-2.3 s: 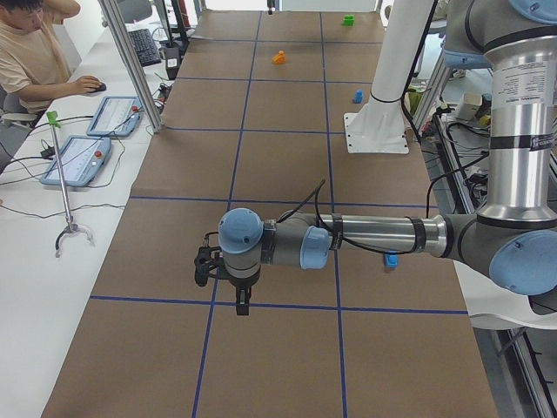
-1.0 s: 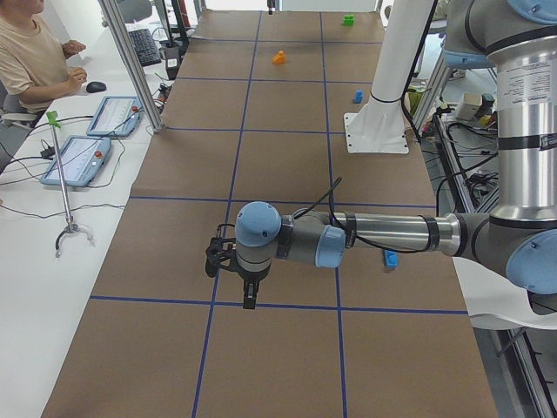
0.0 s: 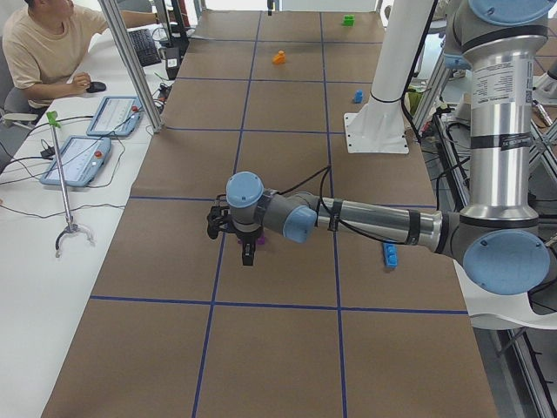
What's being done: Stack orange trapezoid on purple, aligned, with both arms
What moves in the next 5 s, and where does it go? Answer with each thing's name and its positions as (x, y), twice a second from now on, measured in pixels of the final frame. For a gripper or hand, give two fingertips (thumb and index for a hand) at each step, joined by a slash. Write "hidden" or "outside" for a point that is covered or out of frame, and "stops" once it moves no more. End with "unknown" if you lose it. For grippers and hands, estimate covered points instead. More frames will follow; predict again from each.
purple trapezoid block: (252, 238) (252, 238) (252, 238) (252, 238) (252, 238) (251, 228) (249, 197) (252, 163) (258, 145) (259, 133) (260, 123)
red bottle: hidden hidden (133, 8) (100, 28) (76, 45) (73, 44) (68, 31) (63, 17) (57, 10) (53, 5) (49, 0)
hand on the left: (86, 77)/(91, 81) (82, 70)/(87, 74) (77, 63)/(83, 68) (72, 44)/(79, 43) (65, 32)/(75, 28) (61, 34)/(71, 34) (61, 39)/(71, 39) (61, 43)/(71, 44) (59, 45)/(69, 45) stops
hand on the right: (157, 17)/(163, 17) (144, 15)/(150, 12) (132, 12)/(138, 7) (100, 30)/(108, 27) (77, 45)/(87, 43) (73, 43)/(82, 40) (69, 31)/(76, 25) (64, 18)/(69, 9) (60, 13)/(64, 5) (57, 10)/(61, 3) (55, 7)/(57, 1)
robot's left gripper: (250, 262)/(253, 235) (255, 240)/(255, 217) (257, 243)/(257, 222) (259, 246)/(260, 226) (260, 244)/(261, 231) (260, 240)/(261, 231) (256, 219)/(257, 211) (261, 163)/(262, 157) (274, 133)/(274, 128) (269, 123)/(270, 118) (268, 124)/(268, 119)

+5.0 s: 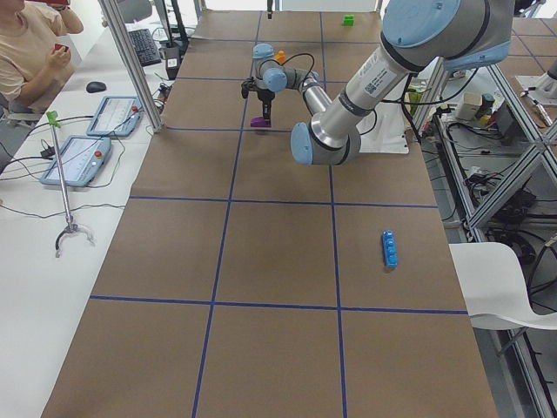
red bottle: (49, 0) (50, 2) (55, 11) (66, 31) (70, 35) (74, 40) (73, 42) (86, 28) (102, 12) hidden hidden
hand on the left: (56, 48)/(67, 48) (55, 48)/(66, 48) (50, 42)/(60, 41) (40, 27)/(52, 25) (49, 29)/(60, 27) (58, 30)/(68, 28) (61, 29)/(70, 26) (71, 27)/(80, 26) (83, 29)/(91, 31) (86, 46)/(92, 49) (89, 58)/(94, 61)
hand on the right: (55, 7)/(57, 1) outside outside (63, 31)/(71, 22) (67, 34)/(74, 26) (70, 38)/(78, 30) (71, 39)/(79, 31) (84, 28)/(90, 21) (106, 16)/(111, 11) (135, 16)/(142, 13) (157, 16)/(164, 15)
robot's left gripper: (268, 124)/(268, 119) (269, 126)/(270, 121) (270, 127)/(271, 122) (270, 127)/(271, 123) (270, 127)/(271, 123) (269, 128)/(271, 120) (266, 123)/(268, 111) (260, 127)/(262, 113) (260, 139)/(263, 124) stops
robot's right gripper: (271, 19)/(271, 15) (271, 20)/(272, 15) (271, 20)/(272, 15) (271, 20)/(272, 16) (271, 21)/(272, 16) (271, 21)/(272, 16) (270, 20)/(271, 16) (269, 28)/(271, 22) (275, 45)/(273, 38) (281, 55)/(277, 47) (283, 59)/(279, 52)

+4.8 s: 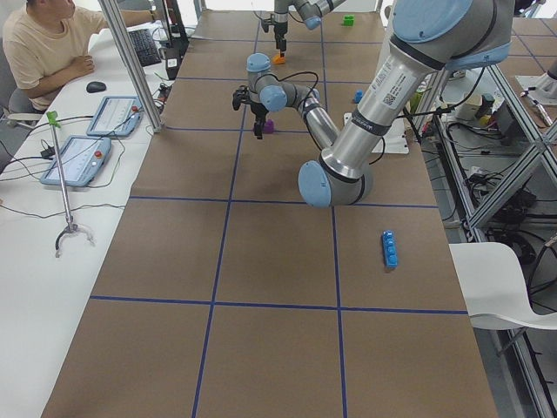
orange trapezoid block: (278, 57) (278, 57) (273, 58) (266, 64) (262, 85) (259, 99) hidden hidden hidden hidden hidden
hand on the left: (88, 57)/(93, 60) (90, 59)/(96, 61) (89, 58)/(94, 60) (80, 62)/(85, 65) (59, 88)/(65, 92) (43, 108)/(48, 112) (37, 111)/(42, 116) stops
robot's left gripper: (260, 139)/(263, 124) (260, 139)/(263, 123) (257, 141)/(261, 126) (261, 163)/(267, 147) (265, 178)/(271, 161) stops
robot's right gripper: (282, 57)/(279, 50) (284, 60)/(281, 54) (283, 59)/(281, 57) (269, 63)/(268, 61) (263, 83)/(264, 80) (262, 110)/(265, 107) (265, 117)/(268, 113) (269, 117)/(271, 113) (271, 118)/(272, 114) stops

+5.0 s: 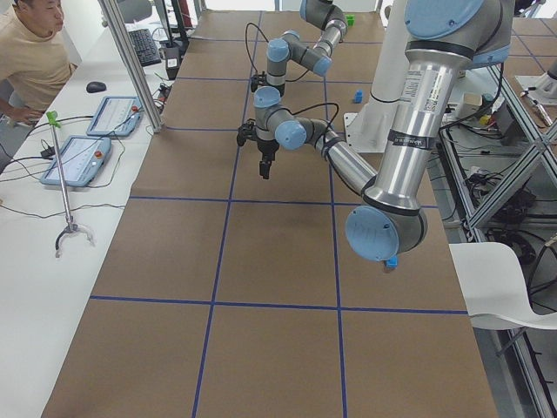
robot's left gripper: (266, 178)/(272, 161) (266, 178)/(272, 161) (266, 178)/(272, 161) (266, 178)/(272, 161) (266, 177)/(272, 160) (266, 177)/(272, 160) (266, 177)/(272, 160) (266, 176)/(272, 158) (264, 174)/(269, 157) (253, 193)/(261, 174) (234, 244)/(245, 220)
robot's right gripper: (273, 120)/(274, 115) (273, 121)/(274, 116) (273, 122)/(274, 117) (273, 122)/(274, 117) (274, 122)/(274, 118) (274, 123)/(274, 118) (274, 124)/(275, 116) (273, 124)/(275, 111) (264, 102)/(266, 91) (257, 64)/(258, 54) (260, 30)/(259, 22)

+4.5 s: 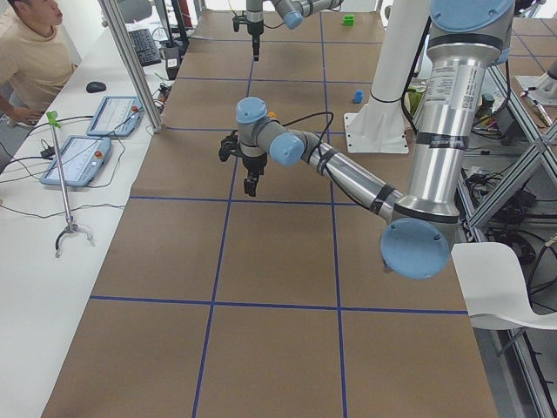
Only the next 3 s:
robot's left gripper: (252, 196)/(260, 176) (233, 250)/(244, 225) (225, 294)/(237, 265) (224, 302)/(236, 272) (224, 299)/(234, 269) (227, 297)/(238, 266) (231, 297)/(242, 267)
robot's right gripper: (257, 60)/(257, 51) (261, 28)/(259, 20) (268, 12)/(267, 5) stops

